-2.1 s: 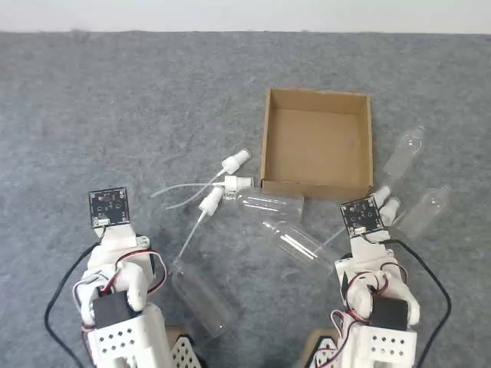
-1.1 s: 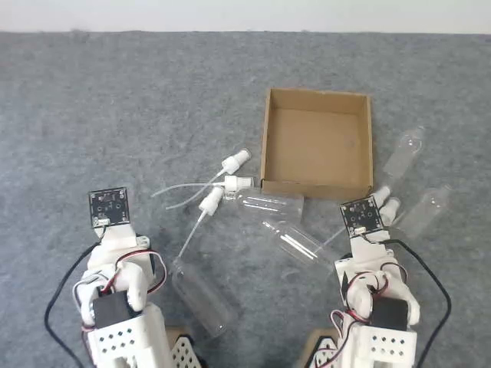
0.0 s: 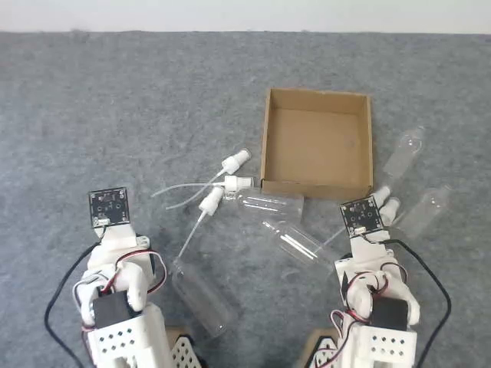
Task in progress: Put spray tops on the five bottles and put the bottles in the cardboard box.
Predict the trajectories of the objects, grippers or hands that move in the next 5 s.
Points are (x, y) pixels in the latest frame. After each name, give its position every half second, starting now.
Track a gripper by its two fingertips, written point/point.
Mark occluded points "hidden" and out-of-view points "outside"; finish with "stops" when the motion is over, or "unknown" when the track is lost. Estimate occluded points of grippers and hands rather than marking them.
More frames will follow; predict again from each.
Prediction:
clear plastic bottle: (425, 212) (425, 212) (425, 212) (425, 212) hidden hidden hidden hidden hidden (413, 216) (412, 224)
right gripper: (364, 254)/(371, 252) (370, 250)/(378, 249) (376, 247)/(384, 246) (384, 241)/(392, 242) (399, 229)/(408, 231) (414, 217)/(423, 220) (434, 216)/(444, 218) (451, 226)/(462, 226) (431, 214)/(443, 215) (411, 201)/(424, 204) (391, 192)/(407, 195)

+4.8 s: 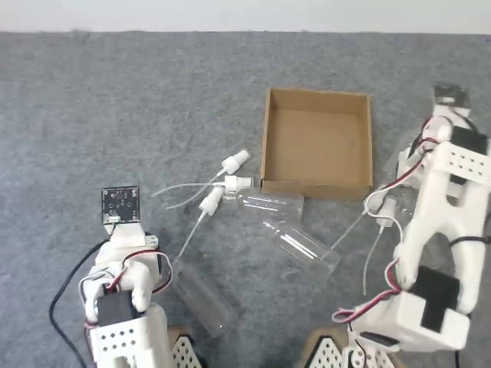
white spray top with tube: (381, 232) (380, 232) (386, 234) (404, 241) (399, 242) (395, 241) (396, 240) (397, 241) (399, 233) (349, 215) (254, 205)
clear plastic bottle: (413, 216) (412, 236) (418, 241) (438, 239) stops
right gripper: (405, 188)/(419, 191) (371, 199)/(389, 200) (374, 206)/(394, 209) (410, 213)/(428, 217) (400, 214)/(419, 216) (397, 210)/(417, 212) (399, 208)/(418, 209) (396, 215)/(410, 218) (393, 209)/(406, 211) (339, 191)/(352, 190) (241, 183)/(253, 180)

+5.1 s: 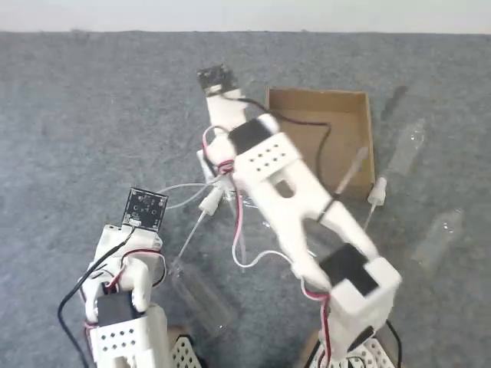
white spray top with tube: (234, 203) (222, 221) (216, 223) stops
white spray top with tube: (371, 212) (371, 212) (371, 212) (371, 212) (371, 212) (371, 212) (373, 213) (386, 215) (403, 217) (397, 215) (392, 213)
clear plastic bottle: (407, 148) (407, 148) (407, 148) (407, 148) hidden hidden hidden hidden (416, 142) stops
right gripper: (221, 182)/(232, 179) (212, 199)/(224, 195) (220, 180)/(236, 176) (291, 158)/(308, 156) (372, 171)/(390, 173) (374, 199)/(392, 200) (372, 205)/(391, 209) (384, 207)/(402, 213) (399, 207)/(417, 213) (395, 199)/(413, 204) (391, 191)/(410, 195)

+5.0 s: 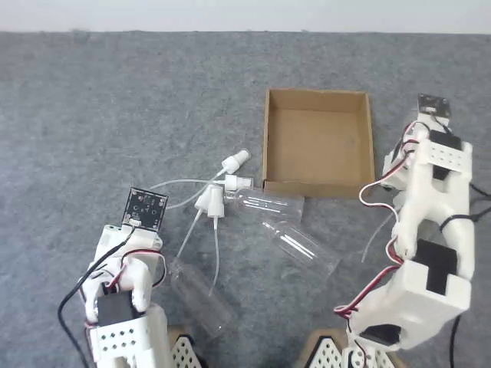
white spray top with tube: (392, 213) (388, 209) (392, 203) (362, 202) (278, 210) (217, 215) (213, 210) stops
right gripper: (391, 191)/(410, 195) (388, 189)/(403, 194) (393, 184)/(405, 189) (358, 181)/(370, 183) (267, 189)/(279, 186) (204, 195)/(216, 191) (199, 190)/(219, 184) (258, 174)/(277, 168) (324, 190)/(344, 191) (391, 216)/(413, 223) (430, 232)/(453, 241)

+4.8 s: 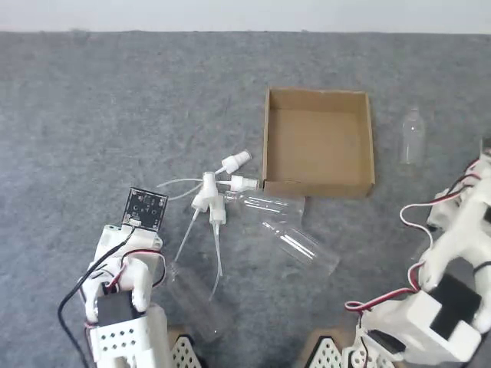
white spray top with tube: (213, 209) (213, 209) (213, 209) (213, 209) (205, 211) (199, 212) (193, 212) stops
white spray top with tube: (194, 217) (194, 217) (194, 217) (194, 217) (190, 217) (174, 217) (154, 217) stops
left gripper: (130, 239)/(138, 241) (147, 225)/(156, 228) (163, 211)/(175, 214) (180, 197)/(193, 200) (187, 196)/(204, 198) (174, 192)/(193, 194) (155, 188)/(177, 189) (78, 203)/(99, 202) (111, 186)/(130, 186) (125, 193)/(145, 191) (140, 192)/(155, 190)
right gripper: (431, 231)/(454, 243) (428, 233)/(451, 239) (425, 235)/(447, 234) (421, 238)/(443, 230) stops

